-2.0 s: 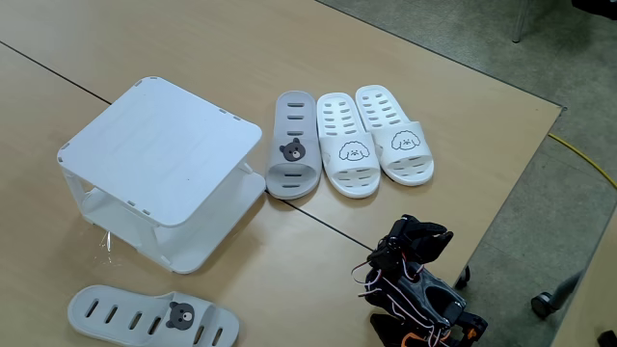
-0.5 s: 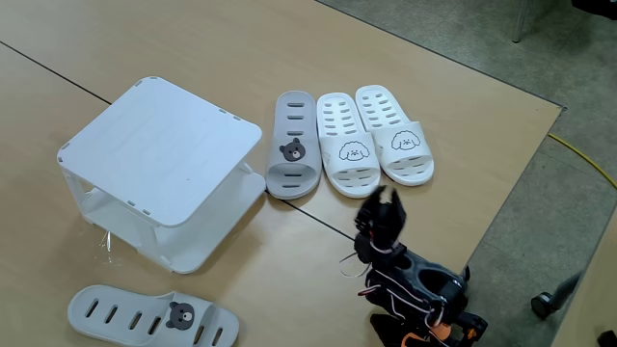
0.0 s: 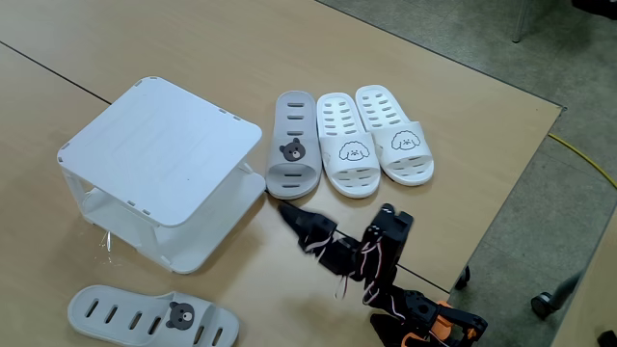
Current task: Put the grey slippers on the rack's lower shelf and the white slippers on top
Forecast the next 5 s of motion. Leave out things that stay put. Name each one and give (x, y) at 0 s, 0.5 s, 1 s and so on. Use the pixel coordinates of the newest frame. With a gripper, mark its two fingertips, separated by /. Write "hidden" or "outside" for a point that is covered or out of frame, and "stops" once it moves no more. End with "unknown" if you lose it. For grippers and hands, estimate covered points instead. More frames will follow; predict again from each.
grey bear slipper: (153, 319) (153, 319) (153, 319) (145, 319) (149, 317) (173, 306) (203, 276) (221, 238) (178, 225) (157, 218) (152, 220)
gripper: (277, 206)/(277, 206) (230, 300)/(234, 312) (194, 305)/(199, 317) (179, 316)/(184, 328) (151, 319)/(155, 333) (166, 301)/(166, 302) (240, 260)/(240, 261) (237, 221)/(237, 222) (183, 218)/(183, 219) (159, 210)/(159, 210) (160, 213)/(161, 230)

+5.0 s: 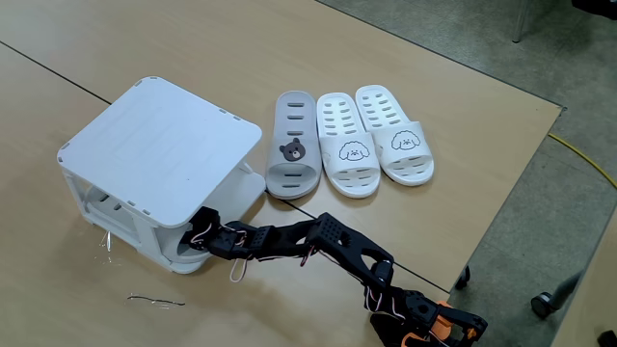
grey bear slipper: (294, 146) (294, 146) (294, 146) (294, 146) (293, 144) (295, 137) (311, 125) (321, 144) (296, 188) (258, 209) (217, 193)
gripper: (160, 213)/(161, 230) (188, 216)/(190, 234) (257, 211)/(257, 213) (296, 161)/(293, 170) (286, 149)/(282, 160) (291, 131)/(290, 133) (309, 105)/(309, 106) (337, 142)/(337, 142) (294, 186)/(294, 186) (269, 213)/(269, 213) (231, 181)/(231, 181)

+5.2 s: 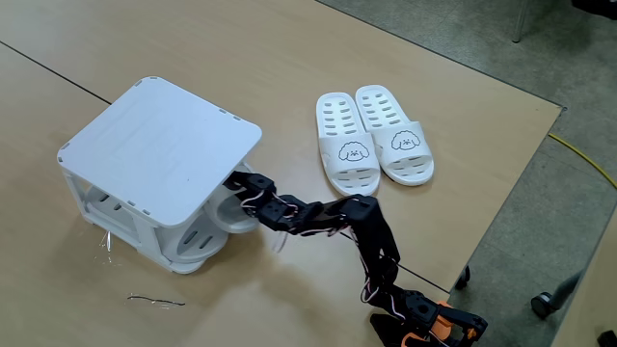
grey bear slipper: (199, 181) (189, 168) (203, 177) stops
white puppy slipper: (348, 146) (348, 146) (348, 146) (348, 146) (348, 146) (348, 146) (348, 146) (349, 105) (295, 120) (228, 147) (167, 165)
gripper: (223, 174)/(223, 174) (214, 154)/(212, 164) (246, 168)/(245, 183) (289, 185)/(289, 186) (351, 175)/(351, 175) (351, 154)/(345, 167) (354, 133)/(348, 145) (357, 92)/(357, 93) (369, 55)/(369, 55) (253, 135)/(253, 136) (181, 127)/(181, 127)

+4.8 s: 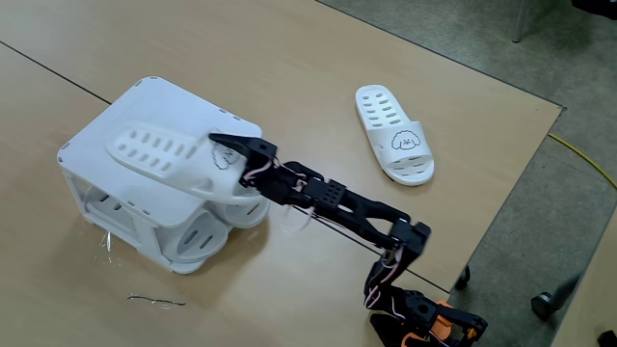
white puppy slipper: (187, 164) (137, 168) stops
white puppy slipper: (395, 136) (395, 136) (395, 136) (395, 136) (395, 136) (395, 136) (395, 136) (395, 134) (396, 124) (386, 92) (359, 51)
gripper: (207, 136)/(207, 137) (151, 142)/(151, 142) (149, 146)/(148, 162) (182, 152)/(183, 169) (258, 135)/(258, 136) (341, 157)/(341, 157) (406, 165)/(406, 165) (410, 143)/(404, 154) (407, 122)/(402, 131) (412, 83)/(412, 83) (394, 30)/(393, 30)

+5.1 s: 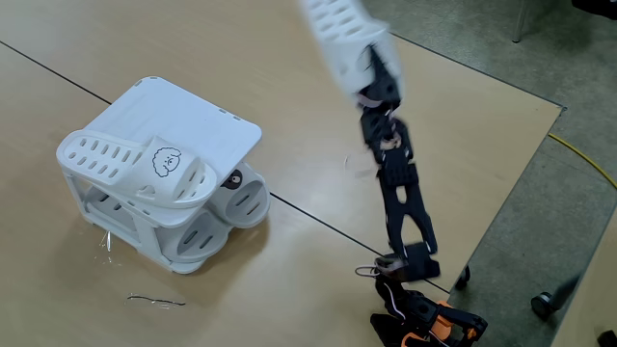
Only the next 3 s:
white puppy slipper: (352, 40) (222, 97) (175, 107) (169, 121) (181, 127) stops
gripper: (366, 47)/(365, 48) (260, 95)/(260, 96) (202, 97)/(201, 97) (190, 102)/(189, 112) (219, 110)/(219, 127) (257, 104)/(256, 107) (360, 136)/(360, 136)

